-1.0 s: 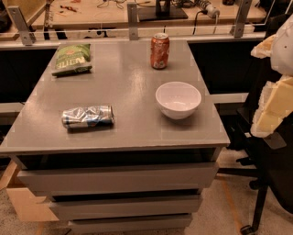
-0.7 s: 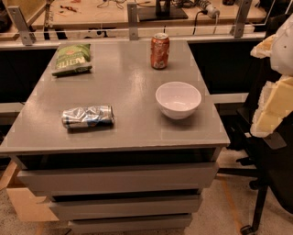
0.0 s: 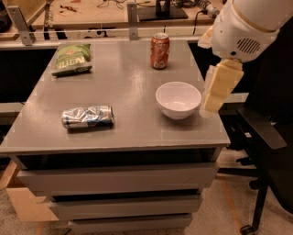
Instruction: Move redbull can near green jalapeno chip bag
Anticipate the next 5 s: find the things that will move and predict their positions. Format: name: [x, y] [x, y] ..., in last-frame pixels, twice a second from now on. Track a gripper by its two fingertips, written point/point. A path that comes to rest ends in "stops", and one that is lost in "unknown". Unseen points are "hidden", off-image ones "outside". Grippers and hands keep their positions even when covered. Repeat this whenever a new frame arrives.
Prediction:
silver and blue redbull can: [88, 117] [88, 117] [88, 117] [88, 117] [88, 117] [88, 117] [88, 117] [89, 111] [94, 103] [102, 91] [103, 83]
robot gripper: [206, 114]/[199, 45] [185, 113]/[178, 48] [160, 117]/[155, 55] [126, 127]/[126, 69] [103, 134]/[104, 81] [95, 134]/[99, 87] [92, 129]/[96, 100] [94, 122]/[97, 104] [98, 115]/[102, 96] [106, 103]/[110, 85] [107, 96]/[111, 78]

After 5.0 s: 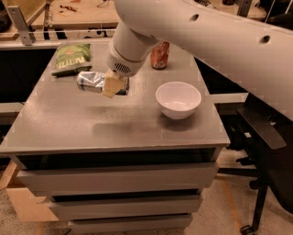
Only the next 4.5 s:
silver and blue redbull can: [103, 83] [106, 71] [110, 60] [113, 58] [114, 58] [113, 60] [110, 62] stops
robot gripper: [107, 96]/[111, 78] [109, 83]/[113, 67] [112, 72]/[116, 56] [113, 69]/[118, 54] [114, 67]/[119, 54] [112, 70]/[117, 57] [110, 71]/[114, 58] [109, 73]/[115, 57] [105, 77]/[115, 51] [100, 77]/[114, 43]

